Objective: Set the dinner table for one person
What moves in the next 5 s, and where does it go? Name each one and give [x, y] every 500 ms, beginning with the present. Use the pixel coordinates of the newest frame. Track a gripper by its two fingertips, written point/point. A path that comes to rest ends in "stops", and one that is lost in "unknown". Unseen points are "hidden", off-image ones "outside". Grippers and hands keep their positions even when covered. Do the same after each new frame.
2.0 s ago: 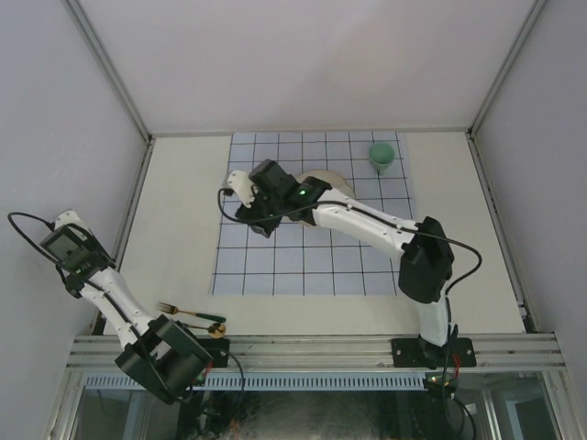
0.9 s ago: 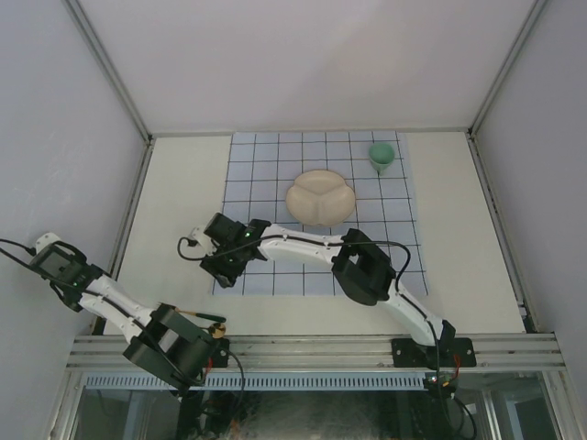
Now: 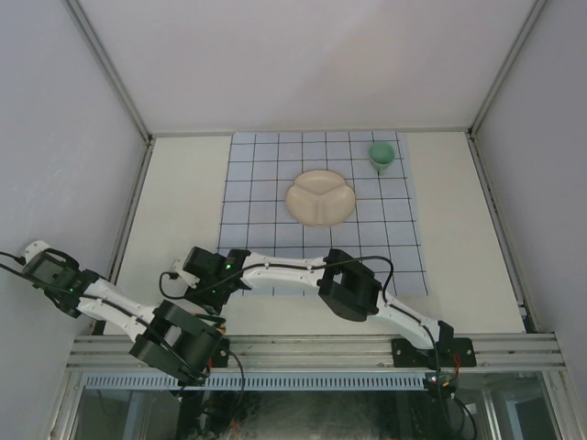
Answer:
gold fork with dark handle: [192, 313] [192, 313] [192, 313] [192, 313] [192, 313] [192, 313] [192, 313] [192, 313] [192, 313] [200, 287] [219, 249]
robot's right gripper: [211, 313]/[217, 299] [218, 312]/[225, 298] [205, 303]/[212, 288] [202, 319]/[208, 303] [206, 322]/[212, 307] [207, 322]/[212, 308] [211, 322]/[215, 309] [212, 321]/[215, 312] [214, 316]/[214, 314] [218, 296]/[219, 295] [241, 265]/[242, 264]

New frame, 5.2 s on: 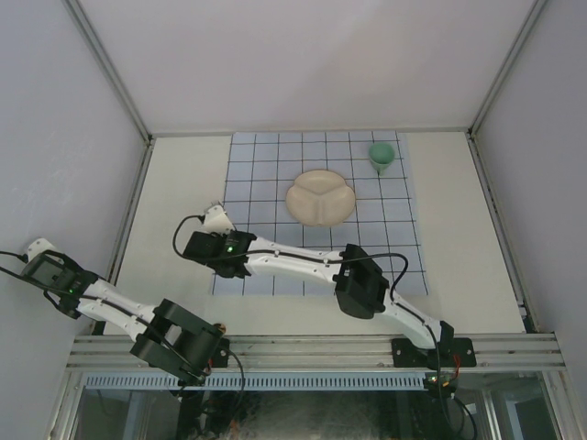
gold fork with dark handle: [228, 235] [249, 226] [258, 225] [263, 228] [261, 238] stops
robot's left gripper: [73, 287]/[80, 281] [73, 287]/[80, 281] [72, 287]/[79, 280] [72, 287]/[79, 280] [73, 287]/[80, 281] [73, 287]/[80, 281] [73, 287]/[81, 281] [73, 287]/[80, 281] [72, 286]/[79, 280] [73, 287]/[80, 280] [61, 293]/[68, 286]
robot's right gripper: [241, 252]/[242, 251] [255, 248]/[256, 247] [263, 240]/[264, 240] [264, 249]/[265, 249] [262, 258]/[264, 258] [263, 254]/[264, 254] [263, 254]/[264, 254] [250, 252]/[277, 252] [246, 254]/[277, 253] [232, 267]/[265, 255] [238, 291]/[257, 276]

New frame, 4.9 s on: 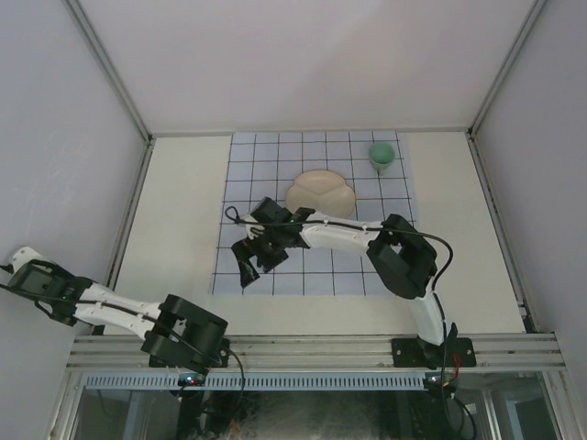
robot's right gripper: [242, 287]/[263, 272] [223, 315]/[234, 295] [237, 314]/[248, 302] [232, 323]/[242, 309] [220, 320]/[230, 306] [215, 329]/[224, 316] [217, 331]/[223, 322] [218, 332]/[221, 326] [220, 327]/[221, 326] [222, 324]/[223, 323] [221, 312]/[221, 311]

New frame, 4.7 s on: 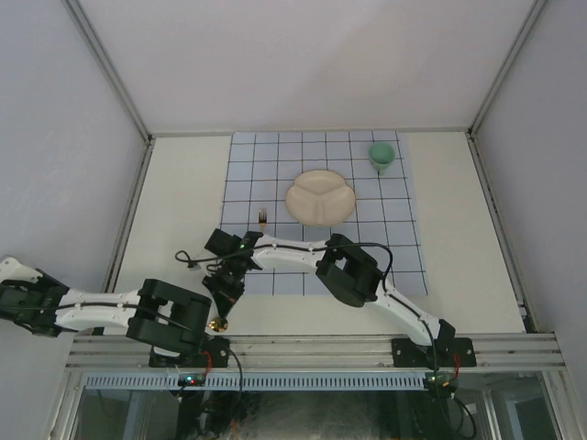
gold spoon with dark handle: [197, 324] [197, 318] [204, 307] [216, 294] [240, 282] [264, 270] [279, 262] [279, 262] hidden hidden hidden
robot's left gripper: [57, 296]/[63, 289] [58, 295]/[64, 289] [60, 294]/[67, 287] [69, 278]/[77, 271] [86, 258]/[95, 253] [103, 248]/[112, 244] [100, 239]/[109, 235] [93, 242]/[102, 238] [91, 242]/[100, 238] [87, 248]/[96, 244] [89, 256]/[97, 251]
robot's right gripper: [222, 317]/[223, 316] [222, 308]/[223, 308] [227, 293]/[228, 292] [238, 277]/[239, 277] [262, 268]/[263, 267] [297, 244]/[298, 243] [330, 241]/[331, 240] [270, 246]/[276, 231] [266, 271]/[264, 254] [248, 283]/[240, 266] [254, 289]/[247, 273]

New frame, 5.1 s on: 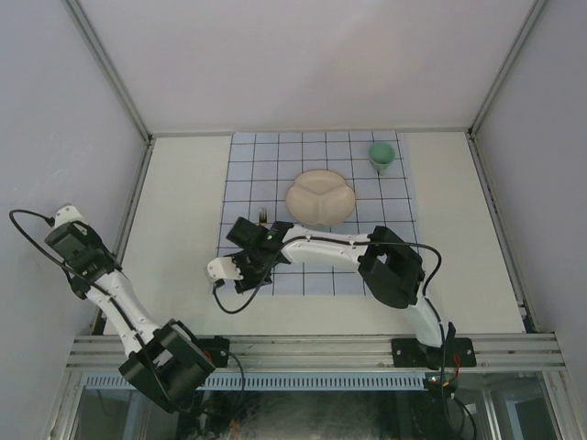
robot's right gripper: [254, 285]/[247, 269] [254, 277]/[248, 263] [252, 274]/[249, 267] [247, 269]/[246, 269] [251, 278]/[248, 270] [252, 278]/[249, 270] [252, 279]/[248, 270] [250, 278]/[247, 271] [249, 273]/[249, 272] [252, 269]/[252, 268] [284, 209]/[285, 207]

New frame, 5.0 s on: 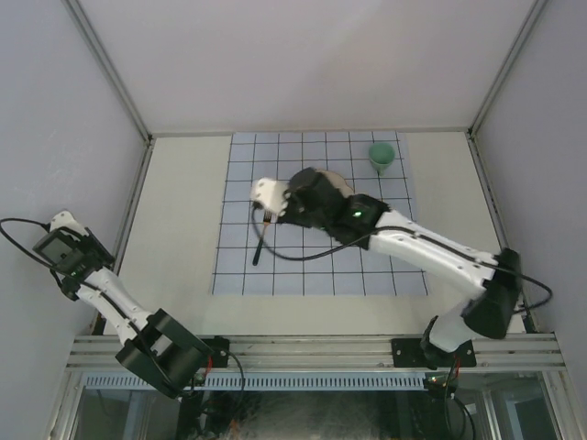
gold spoon with dark handle: hidden [409, 202] hidden [402, 259] hidden hidden hidden [358, 263] stops
robot's left gripper: [95, 259]/[104, 253] [109, 233]/[119, 229] [106, 234]/[116, 230] [106, 237]/[116, 233] [100, 238]/[110, 234] [90, 242]/[100, 237] [92, 242]/[102, 237] [96, 236]/[106, 231] [98, 238]/[108, 233] stops
robot's right gripper: [291, 204]/[292, 202] [398, 167]/[399, 167] [390, 226]/[391, 225] [371, 259]/[371, 257] [355, 284]/[355, 283] [331, 275]/[329, 271] [342, 253]/[341, 232] [389, 257]/[399, 241] [377, 262]/[384, 246] [374, 260]/[380, 245] [373, 256]/[378, 242]

